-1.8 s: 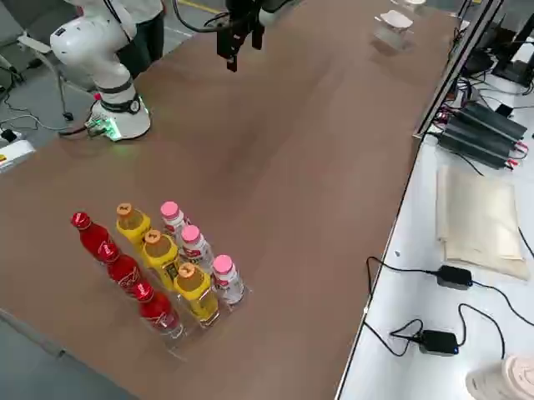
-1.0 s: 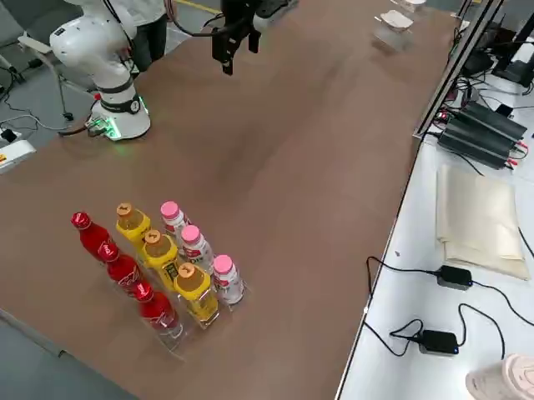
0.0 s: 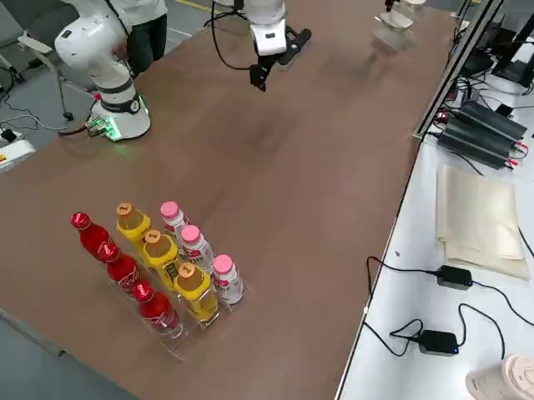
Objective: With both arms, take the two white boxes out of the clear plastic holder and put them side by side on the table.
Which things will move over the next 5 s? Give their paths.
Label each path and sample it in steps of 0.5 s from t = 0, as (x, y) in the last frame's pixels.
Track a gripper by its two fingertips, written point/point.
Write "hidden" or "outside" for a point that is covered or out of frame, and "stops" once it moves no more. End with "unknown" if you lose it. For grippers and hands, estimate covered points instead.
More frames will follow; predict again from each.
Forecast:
white box: (395, 21) (396, 21) (397, 22) (398, 23) (387, 32) (356, 52) (326, 71) (312, 83) (310, 89) (308, 95) (308, 97)
robot's left gripper: (388, 9)/outside (381, 25)/(391, 17) (381, 26)/(387, 21) (387, 23)/(387, 23) (383, 27)/(383, 26) (349, 41)/(349, 41) (315, 64)/(315, 64) (300, 90)/(300, 90) (301, 94)/(304, 90) (321, 62)/(326, 53) (358, 26)/(363, 15)
robot's right gripper: (264, 89)/(281, 69) (273, 100)/(290, 83) (277, 104)/(293, 86) (277, 101)/(293, 84) (278, 101)/(294, 84) (278, 102)/(294, 84) (278, 102)/(294, 84) (278, 102)/(294, 84) (278, 102)/(294, 85) (278, 102)/(294, 84) (287, 94)/(302, 77)

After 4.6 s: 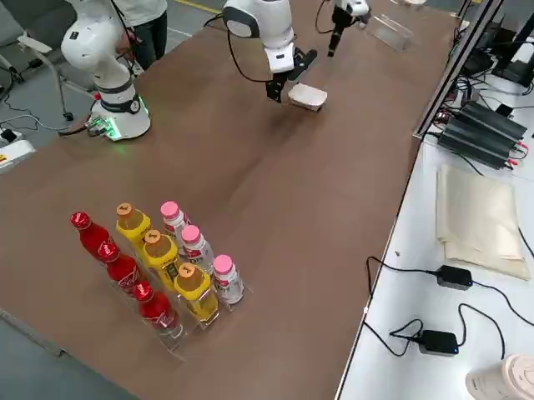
white box: (308, 97) (308, 97) (308, 97) (308, 97) (308, 97) (309, 97) (312, 97) (317, 99) (319, 106) (322, 113) (324, 119)
white box: (411, 2) (411, 2) (411, 2) (411, 2) (411, 2) (411, 2) (409, 4) (402, 10) (370, 35) (339, 59) (314, 77)
robot's left gripper: (332, 53)/(335, 43) (365, 19)/(370, 7) outside outside (399, 2)/outside (403, 2)/(405, 1) (403, 3)/(403, 3) (386, 13)/(387, 13) (362, 27)/(362, 27) (329, 61)/(329, 61) (311, 78)/(311, 78)
robot's right gripper: (280, 101)/(295, 83) (288, 93)/(302, 77) (291, 100)/(306, 85) (293, 100)/(307, 86) (294, 109)/(306, 96) (297, 103)/(305, 95) (302, 102)/(303, 101) (306, 104)/(306, 104) (318, 102)/(319, 102) (306, 116)/(307, 116) (309, 121)/(309, 121)

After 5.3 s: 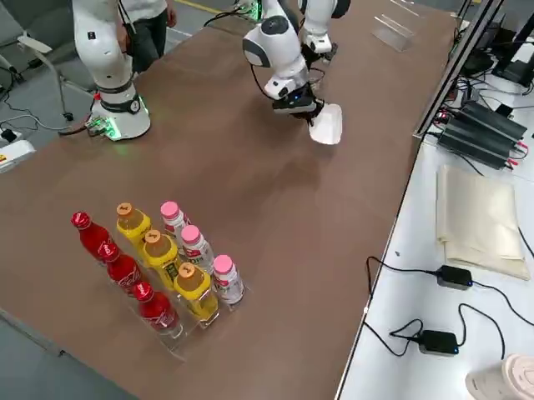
white box: (325, 123) (325, 129) (325, 135) (326, 140) stops
robot's left gripper: (302, 82)/(302, 82) (296, 88)/(300, 83) (318, 70)/(323, 62) (363, 18)/(364, 8) outside outside outside outside outside outside outside
robot's right gripper: (311, 124)/(311, 124) (313, 134)/(313, 134) (309, 145)/(309, 145) (313, 136)/(314, 136) (314, 134)/(315, 134) (312, 130)/(323, 131) (314, 113)/(334, 118) (307, 109)/(333, 106) (310, 95)/(327, 81) (313, 85)/(323, 70) (306, 94)/(315, 79)

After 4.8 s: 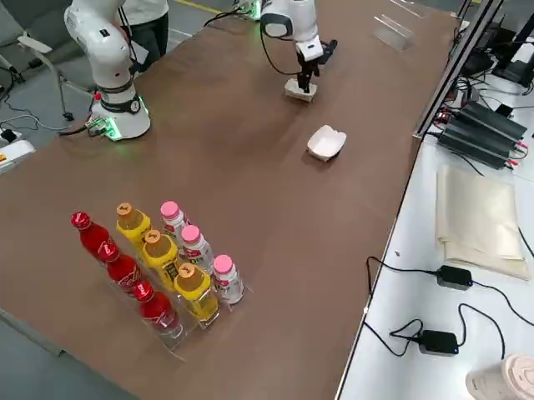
white box: (301, 89) (301, 89) (302, 90) (302, 90) (309, 84) (317, 79) (322, 80) (320, 108) (317, 136) (306, 157) (301, 166)
robot's right gripper: (307, 92)/(317, 76) (300, 99)/(309, 84) (295, 100)/(304, 87) (296, 101)/(302, 93) (298, 98)/(299, 96) (303, 92)/(303, 92) (312, 77)/(313, 77) (310, 106)/(311, 106) (307, 136)/(308, 136) (291, 161)/(291, 161) (291, 165)/(292, 165)

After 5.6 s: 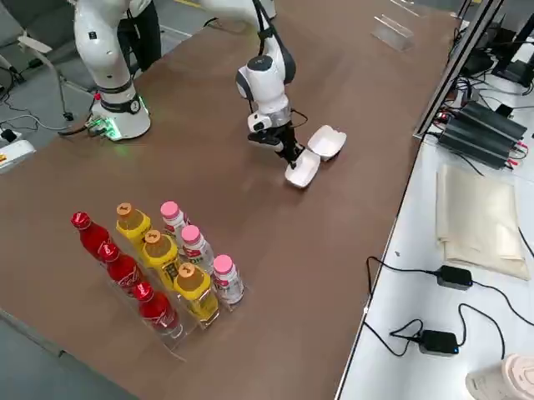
robot's right gripper: (293, 166)/(294, 166) (296, 165)/(296, 165) (297, 165)/(297, 165) (296, 165)/(297, 165) (295, 165)/(299, 166) (297, 161)/(304, 162) (302, 148)/(311, 150) (295, 130)/(317, 133) (292, 117)/(321, 109) (290, 107)/(313, 91) (291, 84)/(314, 65)

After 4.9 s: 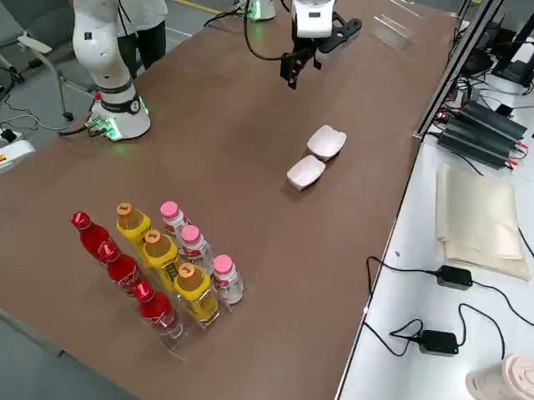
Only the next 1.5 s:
robot's right gripper: (293, 85)/(316, 67) (289, 72)/(310, 53) (272, 67)/(294, 48) (256, 58)/(279, 39)

